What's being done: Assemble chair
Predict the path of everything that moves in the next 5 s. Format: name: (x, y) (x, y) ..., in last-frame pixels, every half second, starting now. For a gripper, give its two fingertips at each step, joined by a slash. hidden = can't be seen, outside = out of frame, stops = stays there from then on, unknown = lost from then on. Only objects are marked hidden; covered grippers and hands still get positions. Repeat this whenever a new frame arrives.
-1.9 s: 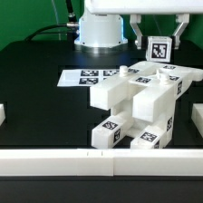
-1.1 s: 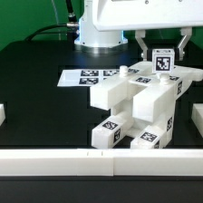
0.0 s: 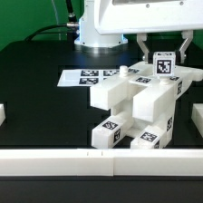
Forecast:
white cube nut with markers: (164, 64) (165, 66) (165, 69) (165, 69) (163, 69) (161, 69) (160, 70) (160, 70) (160, 70) (160, 70) (162, 69)
gripper: (155, 63)/(174, 62) (157, 67)/(176, 66) (154, 67)/(173, 67) (154, 68)/(173, 67) (155, 67)/(174, 67) (156, 67)/(174, 68) (155, 66)/(179, 68) (145, 65)/(187, 66) (140, 67)/(184, 66) (137, 69)/(178, 67) (143, 69)/(170, 68)

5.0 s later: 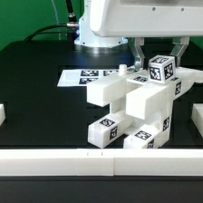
white cube nut with markers: (162, 69) (162, 70) (162, 70) (159, 71) (158, 71) (158, 71) (158, 71) (158, 71) (161, 71) (160, 71) (155, 72)
gripper: (143, 69)/(170, 68) (148, 67)/(166, 67) (148, 67)/(168, 67) (150, 67)/(170, 69) (143, 67)/(177, 69) (137, 69)/(180, 70) (140, 71)/(174, 70) (143, 72)/(167, 70) (148, 72)/(158, 71) (147, 72)/(157, 71) (141, 72)/(158, 73)

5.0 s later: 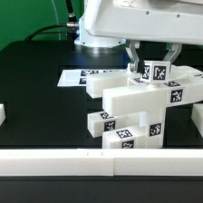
white cube nut with markers: (155, 72) (151, 72) (147, 72) (148, 73) (149, 74) (149, 74) (149, 74) (149, 74) (149, 74) (148, 74) (147, 74)
gripper: (141, 72)/(158, 73) (142, 71)/(161, 73) (143, 73)/(161, 74) (140, 72)/(167, 74) (133, 70)/(178, 72) (127, 69)/(171, 69) (122, 62)/(164, 59) (124, 64)/(163, 62) (124, 67)/(157, 64) (131, 72)/(163, 68) (138, 71)/(153, 70)

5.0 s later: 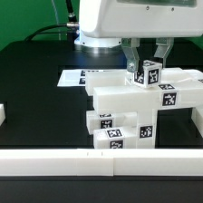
white cube nut with markers: (147, 74) (147, 74) (147, 74) (147, 75) (148, 75) (151, 75) (154, 76) stops
gripper: (138, 71)/(153, 70) (137, 71)/(154, 70) (136, 71)/(156, 71) (137, 70)/(156, 72) (139, 70)/(157, 72) (144, 70)/(159, 72) (148, 70)/(160, 73) (135, 71)/(173, 76) (131, 72)/(176, 74) (133, 73)/(179, 74) (130, 74)/(173, 73)

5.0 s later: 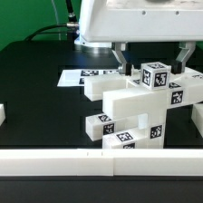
white cube nut with markers: (155, 76) (152, 76) (151, 76) (150, 76) (151, 76) (154, 76) (153, 77) stops
gripper: (130, 74)/(173, 73) (140, 74)/(159, 74) (139, 74)/(160, 74) (141, 73)/(160, 75) (143, 73)/(161, 75) (148, 72)/(162, 75) (148, 71)/(166, 76) (138, 72)/(179, 76) (130, 74)/(176, 75) (131, 75)/(175, 75) (143, 75)/(163, 75)

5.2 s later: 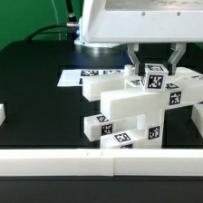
gripper: (143, 75)/(163, 75) (143, 74)/(164, 75) (145, 74)/(164, 76) (149, 75)/(164, 77) (153, 74)/(163, 77) (149, 73)/(168, 78) (137, 73)/(174, 77) (135, 75)/(180, 77) (136, 76)/(182, 76) (136, 77)/(175, 76) (146, 76)/(166, 76)

